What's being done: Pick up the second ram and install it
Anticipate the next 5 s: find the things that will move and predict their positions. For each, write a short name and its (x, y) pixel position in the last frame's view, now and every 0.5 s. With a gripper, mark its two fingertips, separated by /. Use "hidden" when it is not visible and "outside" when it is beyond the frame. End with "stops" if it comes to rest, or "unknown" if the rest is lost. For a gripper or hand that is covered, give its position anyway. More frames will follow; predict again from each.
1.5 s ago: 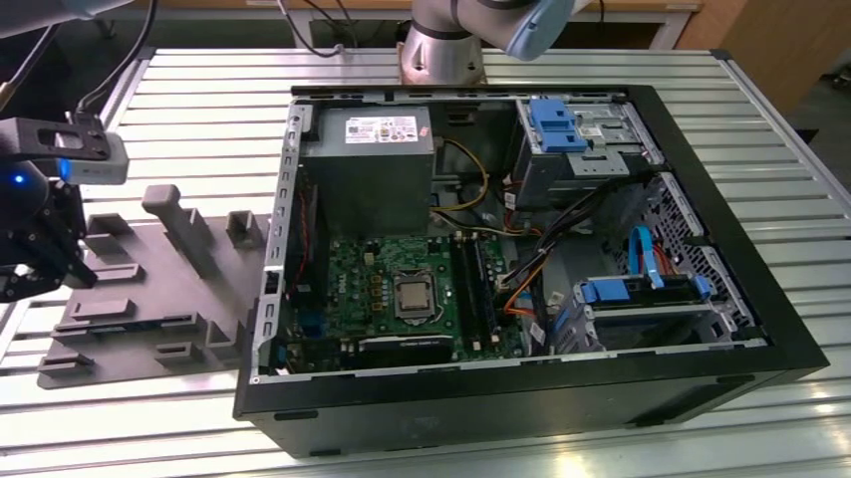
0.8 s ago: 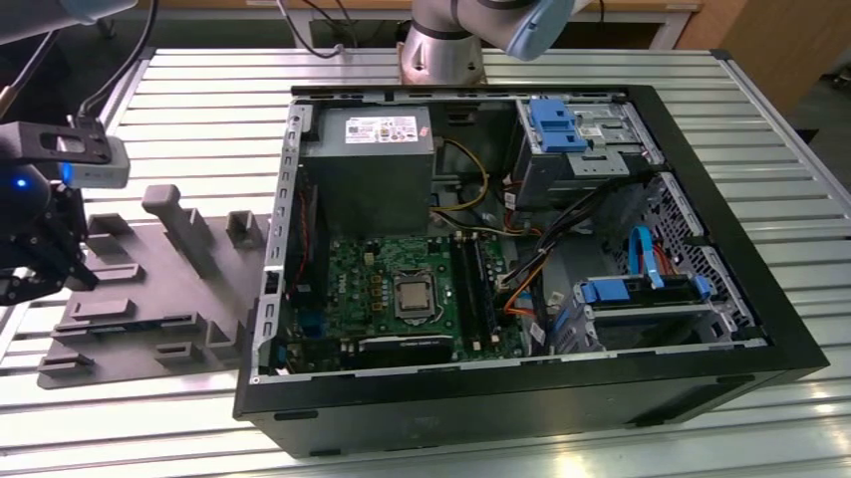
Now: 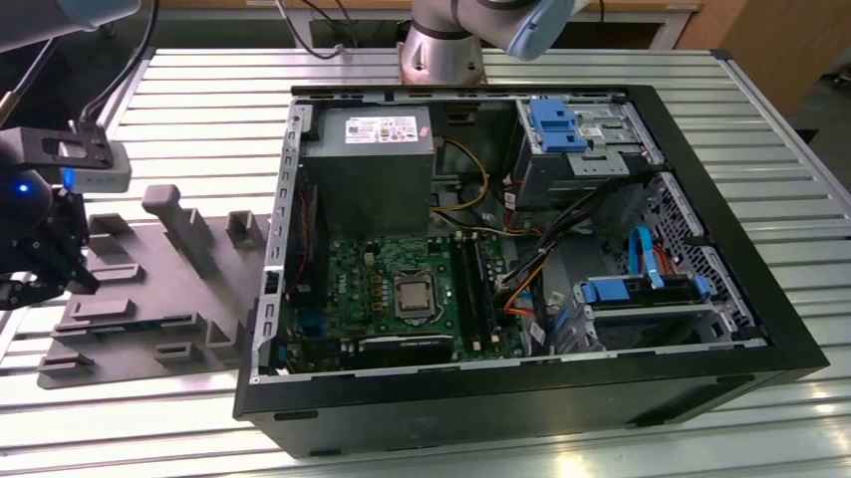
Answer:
gripper: (89, 295)/(89, 296) (90, 298)/(90, 298) (90, 301)/(90, 301) (90, 304)/(90, 304) (90, 306)/(90, 307) (90, 309)/(90, 309) (91, 311)/(91, 312) (92, 313)/(91, 314) stops

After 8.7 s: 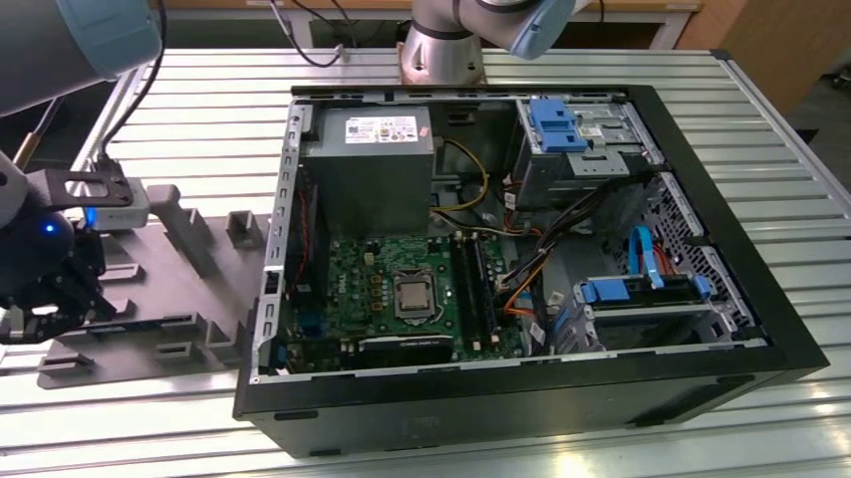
gripper: (106, 322)/(106, 322) (107, 323)/(106, 323) (107, 323)/(107, 323) (107, 323)/(107, 324) (107, 323)/(107, 324) (110, 315)/(104, 332) (112, 309)/(102, 338) (113, 309)/(102, 338) stops

